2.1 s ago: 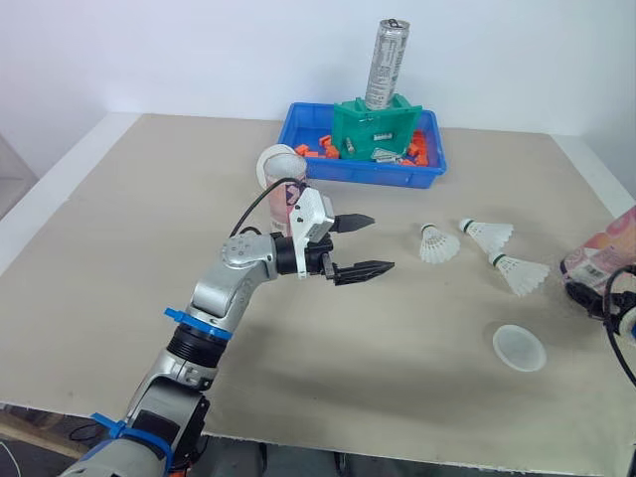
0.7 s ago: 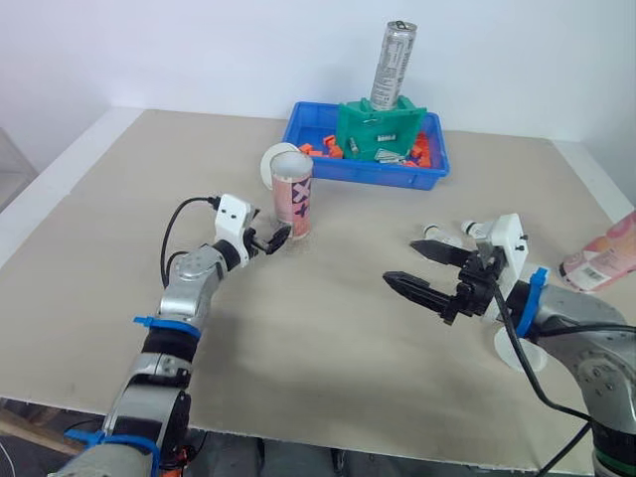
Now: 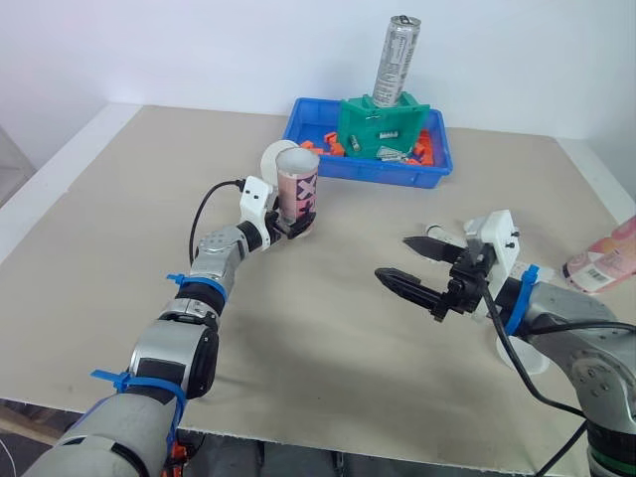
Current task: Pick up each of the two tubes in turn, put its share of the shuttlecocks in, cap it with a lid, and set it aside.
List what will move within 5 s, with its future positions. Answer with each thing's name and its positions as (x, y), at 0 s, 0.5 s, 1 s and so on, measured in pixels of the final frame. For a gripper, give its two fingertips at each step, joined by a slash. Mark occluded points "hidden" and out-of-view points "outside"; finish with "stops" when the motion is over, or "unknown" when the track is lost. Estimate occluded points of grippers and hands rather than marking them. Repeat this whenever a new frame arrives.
pink tube with dark blue lettering: (297, 192) (297, 191) (289, 205) (273, 239) (256, 271) (258, 272) (264, 273) (270, 271) (272, 271) (285, 268) (301, 265)
white shuttlecock: (437, 243) (437, 243) (437, 243) (437, 243) (437, 243) (430, 237) (406, 208) (336, 219) (335, 231) hidden hidden
left gripper: (281, 198)/(316, 214) (281, 200)/(315, 216) (278, 210)/(296, 234) (269, 236)/(267, 271) (254, 260)/(241, 299) (255, 262)/(243, 301) (260, 262)/(248, 301) (264, 262)/(254, 300) (266, 262)/(256, 300) (277, 262)/(269, 300) (291, 261)/(286, 299)
right gripper: (402, 240)/(375, 271) (404, 240)/(376, 271) (419, 252)/(387, 279) (431, 257)/(397, 275) (429, 244)/(399, 255) (425, 238)/(417, 244) (405, 214)/(396, 219) (346, 231)/(341, 239) (340, 242)/(338, 258) (346, 237)/(348, 277) (482, 213)/(460, 239)

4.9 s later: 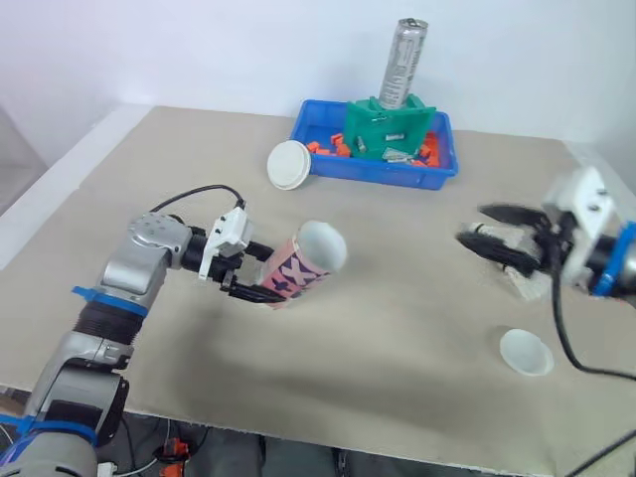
white shuttlecock: (520, 272) (520, 272) (520, 272) (525, 271) (453, 246) (377, 233) hidden hidden hidden hidden hidden
right gripper: (478, 208)/(456, 236) (497, 235)/(473, 255) (516, 262)/(490, 274) (527, 275)/(511, 282) (460, 257)/(453, 263) (391, 245)/(385, 253) (354, 237)/(356, 268) (418, 219)/(406, 250) (487, 238)/(461, 257) (488, 236)/(463, 248) (482, 236)/(475, 241)

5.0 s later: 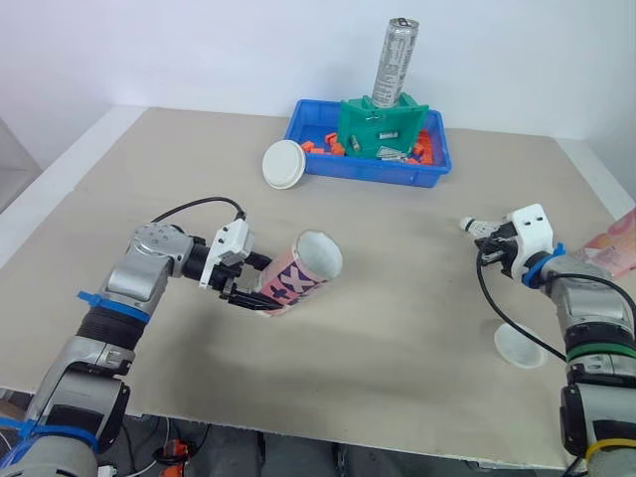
pink tube with dark blue lettering: (299, 272) (300, 274) (300, 274) (300, 274) (298, 273) (294, 272) (290, 271) (321, 273) (361, 275) (391, 280) (380, 293)
white shuttlecock: (488, 233) (396, 221) (369, 229) (334, 249) hidden hidden hidden hidden hidden (398, 255) (387, 270)
left gripper: (288, 267)/(283, 306) (289, 268)/(285, 308) (289, 268)/(285, 308) (290, 268)/(286, 307) (288, 267)/(284, 306) (284, 266)/(282, 304) (281, 265)/(279, 302) (313, 268)/(312, 307) (353, 273)/(355, 314) (383, 279)/(387, 322) (372, 292)/(373, 334)
right gripper: (482, 236)/(475, 241) (397, 231)/(391, 238) (375, 241)/(370, 249) (344, 242)/(346, 267) (320, 247)/(325, 274) (304, 256)/(309, 273) (288, 265)/(292, 272) (357, 267)/(361, 282) (446, 268)/(451, 294) (517, 275)/(522, 310) (512, 304)/(516, 337)

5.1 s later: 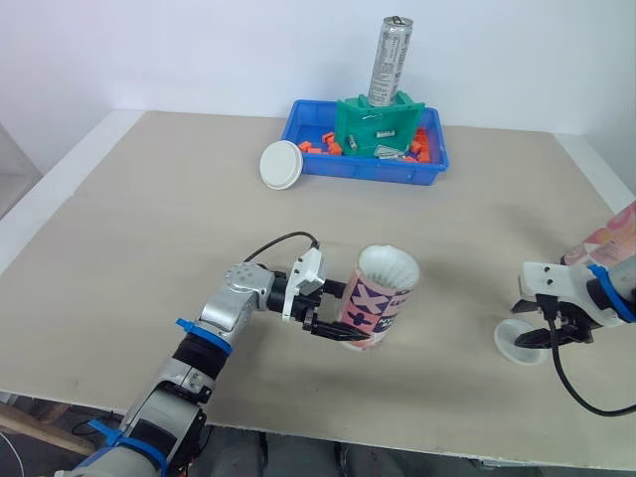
pink tube with dark blue lettering: (378, 296) (357, 302) (348, 304) stops
white shuttlecock: (385, 273) (360, 282) (350, 285) (351, 285) hidden hidden hidden hidden hidden hidden hidden
translucent plastic lid: (521, 342) (500, 326) (453, 280) (372, 268) (357, 277) (357, 277) (355, 277) (353, 272) (357, 277) (357, 281) (353, 280)
left gripper: (370, 295)/(371, 337) (352, 299)/(354, 342) (343, 301)/(345, 344) stops
right gripper: (511, 310)/(515, 343) (490, 299)/(490, 312) (441, 254)/(440, 260) (350, 238)/(353, 245) (332, 251)/(336, 258) (332, 254)/(336, 261) (327, 257)/(332, 263) (326, 248)/(330, 255) (332, 254)/(337, 261) (328, 260)/(335, 268) (325, 249)/(336, 264)

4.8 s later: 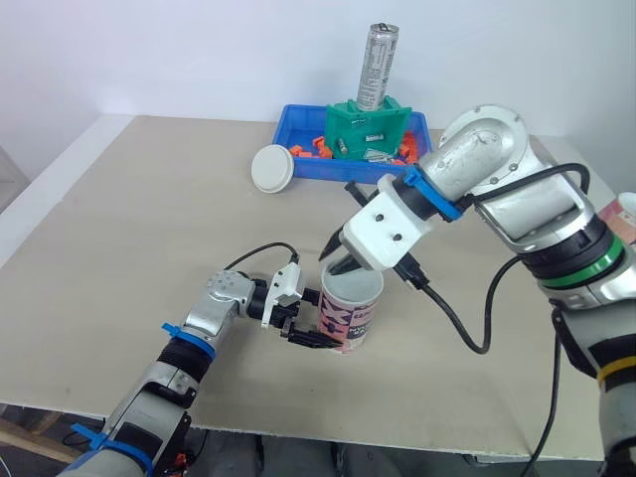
pink tube with dark blue lettering: (350, 304) (350, 304) (350, 304) (347, 303) (344, 301) (346, 298) (351, 297) (352, 298) (346, 299) (355, 283) (505, 236)
translucent plastic lid: (353, 280) (353, 280) (353, 280) (351, 279) (348, 277) (349, 274) (355, 274) (358, 275) (351, 276) (362, 260) (523, 208)
left gripper: (343, 302)/(343, 345) (342, 302)/(341, 345) (342, 302)/(342, 345) (340, 301)/(339, 343) (338, 300)/(338, 342) (339, 297)/(335, 342) (309, 283)/(304, 327) (272, 271)/(268, 318) (266, 273)/(262, 325) (287, 252)/(285, 304) (348, 224)/(356, 267)
right gripper: (319, 260)/(330, 272) (333, 233)/(346, 251) (349, 251)/(355, 260) (350, 281)/(356, 286) (337, 266)/(342, 271) (380, 230)/(389, 271) (397, 248)/(401, 303) (375, 282)/(369, 333) (344, 284)/(332, 330) (345, 269)/(331, 305) (501, 221)/(471, 241)

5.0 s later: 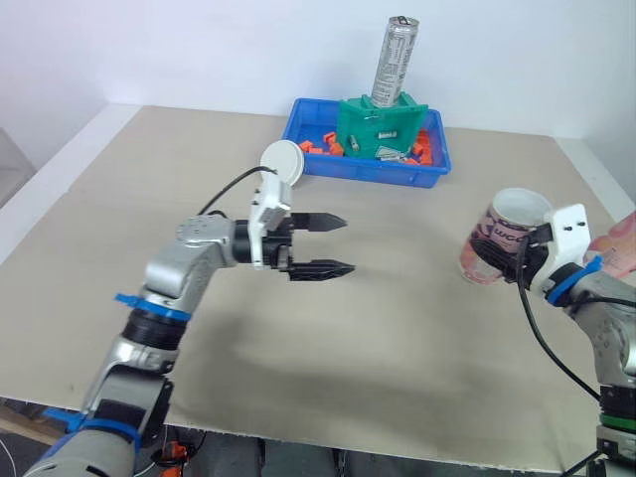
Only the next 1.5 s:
pink tube with dark blue lettering: (505, 236) (519, 241) (522, 238) (525, 236)
translucent plastic lid: (523, 208) (545, 211) (550, 208) (553, 207)
left gripper: (348, 224)/(356, 267) (380, 214)/(394, 256) (340, 229)/(353, 269) (317, 237)/(328, 276)
right gripper: (501, 221)/(471, 241) (507, 235)/(474, 254) (514, 267)/(481, 286) (518, 286)/(485, 305)

